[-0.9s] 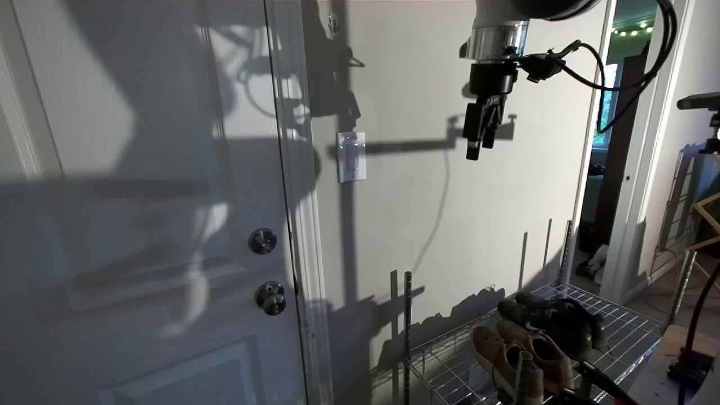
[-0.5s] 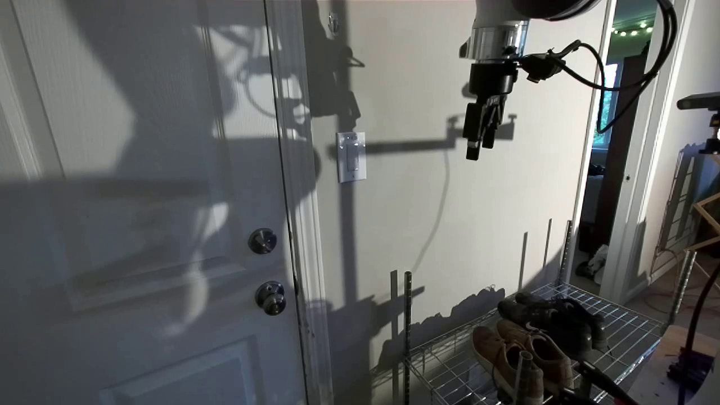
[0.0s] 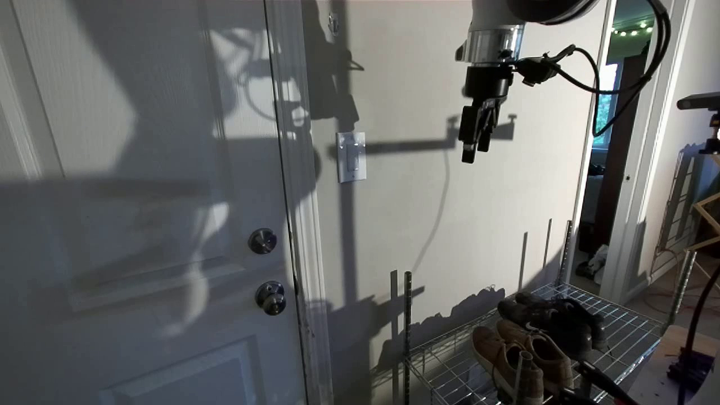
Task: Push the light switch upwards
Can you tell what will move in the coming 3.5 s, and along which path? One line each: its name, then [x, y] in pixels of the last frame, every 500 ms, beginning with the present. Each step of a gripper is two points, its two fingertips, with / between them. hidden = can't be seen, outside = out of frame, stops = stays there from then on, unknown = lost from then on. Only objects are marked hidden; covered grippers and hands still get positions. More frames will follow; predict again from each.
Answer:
black robot gripper: [468, 162]/[483, 151] [424, 173]/[434, 169] [403, 169]/[410, 166] [384, 164]/[389, 162] [364, 160]/[367, 158] [357, 156]/[360, 153] [353, 153]/[355, 151] [351, 153]/[353, 151]

